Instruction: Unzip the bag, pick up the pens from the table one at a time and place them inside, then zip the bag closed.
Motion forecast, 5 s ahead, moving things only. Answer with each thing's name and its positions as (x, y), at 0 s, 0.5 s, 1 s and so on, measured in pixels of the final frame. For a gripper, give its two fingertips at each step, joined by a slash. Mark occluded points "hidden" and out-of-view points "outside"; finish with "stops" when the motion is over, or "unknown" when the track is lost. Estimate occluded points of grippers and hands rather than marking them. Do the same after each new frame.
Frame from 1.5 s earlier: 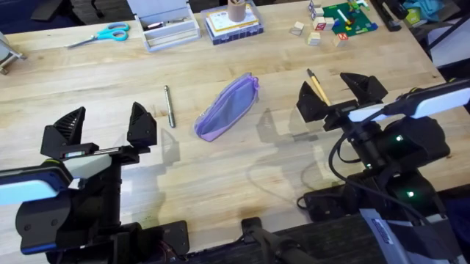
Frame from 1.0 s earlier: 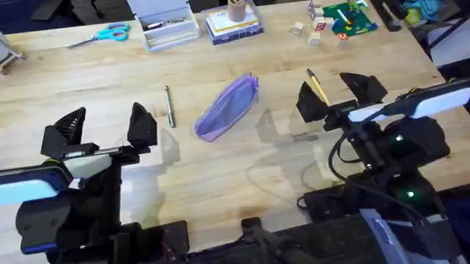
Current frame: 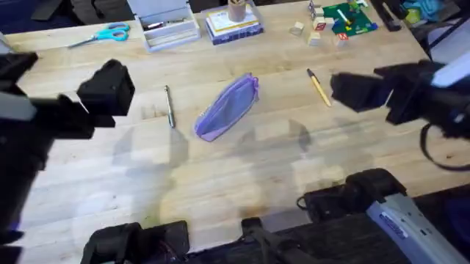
robot's left gripper: (34, 51)/(106, 55) (107, 43)/(160, 67) (158, 77)/(190, 112) (193, 97)/(212, 129) (206, 103)/(221, 130) (206, 103)/(220, 129) (212, 115)/(212, 115) stops
robot's right gripper: (336, 72)/(377, 66) (332, 60)/(375, 51) (332, 60)/(378, 42) (332, 62)/(378, 39) (332, 63)/(378, 39) (332, 63)/(377, 39) (300, 75)/(332, 54) (267, 90)/(288, 79) (251, 91)/(271, 80) (247, 88)/(265, 77) (247, 88)/(261, 80)

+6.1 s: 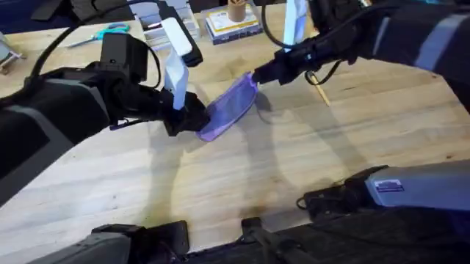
robot's right gripper: (253, 77)/(253, 76) (254, 66)/(254, 66) (224, 95)/(224, 95) (214, 103)/(214, 103) (231, 93)/(256, 66) (249, 98)/(276, 71) (246, 95)/(274, 73) (232, 100)/(258, 84) (236, 96)/(247, 89) (241, 93)/(241, 93) (243, 76)/(243, 76)

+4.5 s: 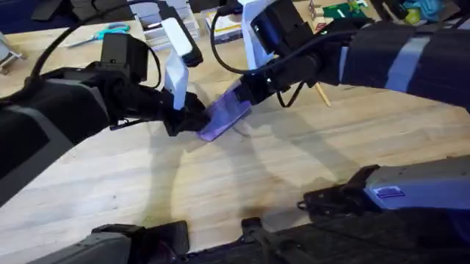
robot's left gripper: (211, 114)/(211, 114) (211, 114)/(211, 114) (211, 115)/(211, 115) (211, 115)/(211, 115) (210, 115)/(210, 115) (211, 115)/(211, 115) (204, 102)/(218, 129) (200, 99)/(215, 127) (159, 80)/(186, 113) (150, 77)/(180, 112) (150, 77)/(180, 112)
robot's right gripper: (241, 93)/(241, 93) (243, 76)/(243, 76) (230, 88)/(230, 88) (204, 106)/(204, 105) (193, 114)/(198, 108) (209, 129)/(230, 95) (230, 106)/(252, 74) (239, 96)/(249, 53) (250, 89)/(235, 42) (245, 74)/(244, 74) (236, 89)/(236, 89)

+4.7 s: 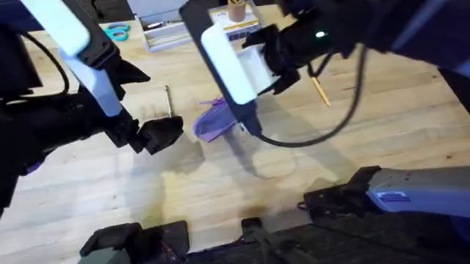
robot's right gripper: (241, 82)/(240, 82) (234, 89)/(234, 89) (231, 93)/(231, 93) (229, 101)/(227, 98) (237, 113)/(217, 84) (238, 112)/(219, 82) (251, 78)/(250, 36) (285, 59)/(309, 36) (295, 69)/(319, 51) (300, 68)/(328, 52) (301, 80)/(327, 68)

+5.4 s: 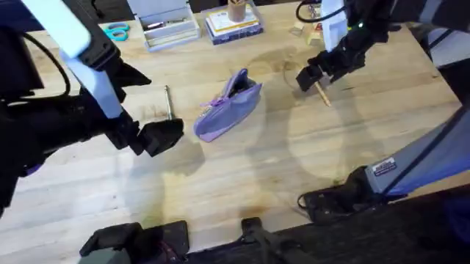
yellow pen with black cap: (319, 87) (318, 88) (315, 78) (297, 70) (269, 68) (252, 66) hidden hidden hidden hidden hidden
robot's right gripper: (304, 87)/(329, 79) (307, 89)/(324, 85) (315, 86)/(315, 86) (302, 43)/(302, 43) (266, 52)/(266, 52) (264, 66)/(264, 65) (267, 65)/(267, 65) (257, 76)/(256, 75) (244, 89)/(243, 89) (230, 100)/(230, 100) (227, 104)/(227, 104)

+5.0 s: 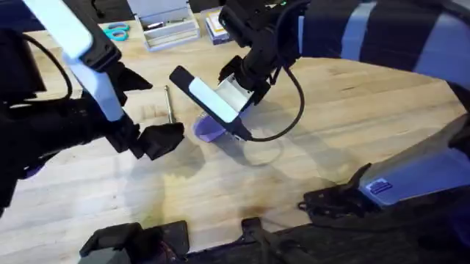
silver pen: (170, 106) (170, 106) (170, 106) (170, 106) (170, 106) (170, 106) (170, 106) (170, 106) (169, 106) (167, 103) (169, 81)
robot's left gripper: (152, 85)/(182, 118) (152, 85)/(182, 118) (152, 85)/(182, 118) (152, 85)/(182, 118) (129, 79)/(168, 101) (130, 94)/(167, 101) (131, 94)/(164, 89) (148, 102)/(180, 100) (151, 102)/(182, 99) (169, 99)/(170, 99) (171, 72)/(171, 72)
robot's right gripper: (227, 104)/(227, 104) (231, 111)/(218, 99) (235, 118)/(208, 94) (228, 107)/(208, 67) (233, 84)/(241, 34) (231, 82)/(249, 39) (238, 95)/(257, 55) (238, 95)/(257, 55) (238, 95)/(257, 55) (238, 95)/(257, 55) (270, 100)/(294, 52)

